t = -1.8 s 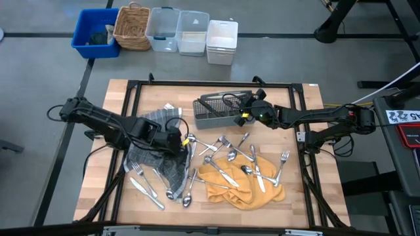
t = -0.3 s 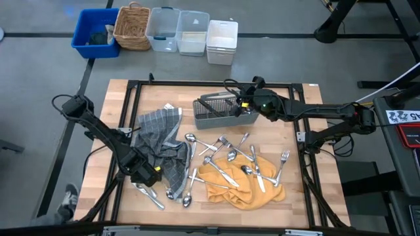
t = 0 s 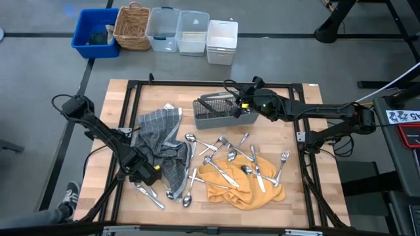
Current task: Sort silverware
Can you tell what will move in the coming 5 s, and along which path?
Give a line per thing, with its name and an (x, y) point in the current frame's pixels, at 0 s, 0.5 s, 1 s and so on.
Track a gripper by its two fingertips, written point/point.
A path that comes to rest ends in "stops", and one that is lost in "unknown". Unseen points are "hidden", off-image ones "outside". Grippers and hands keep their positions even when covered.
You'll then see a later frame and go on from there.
silver fork: (144, 178) (144, 178) (144, 179) (145, 181) (148, 179) (154, 180) (179, 135) (197, 106) (221, 96) (234, 94) (237, 95)
silver table knife: (148, 194) (148, 194) (148, 194) (138, 203) (135, 206) stops
robot's left gripper: (142, 183)/(146, 182) (141, 181)/(146, 181) (143, 181)/(147, 180) (147, 178)/(148, 178) (149, 176)/(149, 176) (158, 175)/(158, 175) (184, 138)/(184, 138) (201, 104)/(201, 104) (226, 98)/(226, 98) (238, 97)/(238, 98) (239, 101)/(239, 102)
robot's right gripper: (231, 91)/(234, 87) (231, 91)/(234, 87) (231, 91)/(234, 87) (231, 91)/(234, 87) (231, 91)/(234, 87) (232, 90)/(235, 86) (240, 84)/(244, 80) (243, 84)/(246, 81) (239, 92)/(242, 88) (238, 93)/(241, 89) (233, 96)/(236, 91)

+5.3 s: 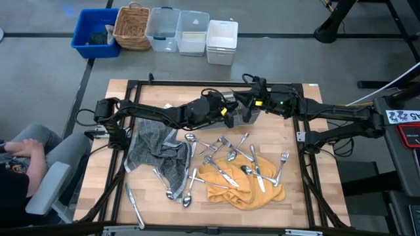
silver fork: (238, 96) (245, 98) (251, 100) (252, 101) (251, 103) stops
robot's left gripper: (238, 104)/(238, 105) (237, 104)/(239, 106) (235, 104)/(239, 108) (235, 109)/(239, 114) (230, 114)/(233, 118) (187, 150)/(191, 153) (151, 181)/(157, 182) (138, 198)/(145, 198) (134, 213)/(140, 215) (132, 209)/(138, 211) (133, 208)/(139, 210)
robot's right gripper: (234, 94)/(235, 92) (237, 91)/(237, 91) (258, 79)/(258, 79) (255, 80)/(255, 80) (253, 89)/(254, 89) (254, 92)/(255, 91) (253, 93)/(256, 90) (258, 95)/(261, 93) (253, 98)/(255, 95) (251, 101)/(253, 99) (251, 101)/(253, 99)

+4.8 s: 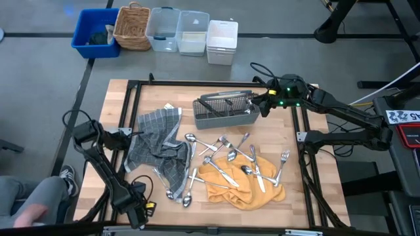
silver table knife: (135, 206) (135, 206) (135, 206) hidden hidden hidden hidden hidden hidden hidden (152, 208)
robot's left gripper: (133, 208)/(139, 210) (132, 208)/(138, 210) (139, 205)/(143, 206) (146, 202)/(148, 203) (149, 201)/(150, 202) stops

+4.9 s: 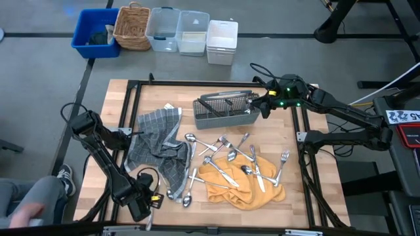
robot's left gripper: (150, 199)/(151, 199) (151, 204)/(155, 205) (153, 205)/(157, 206) (150, 203)/(154, 205) (154, 203)/(156, 204) (156, 204)/(157, 204) (156, 207)/(156, 207) (155, 211)/(159, 213) (156, 206)/(160, 208) stops

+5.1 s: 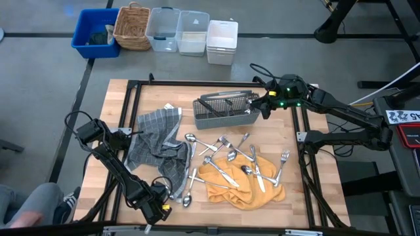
robot's left gripper: (156, 208)/(159, 210) (157, 209)/(160, 211) (155, 203)/(158, 204) (149, 192)/(153, 193) (152, 198)/(156, 199) stops

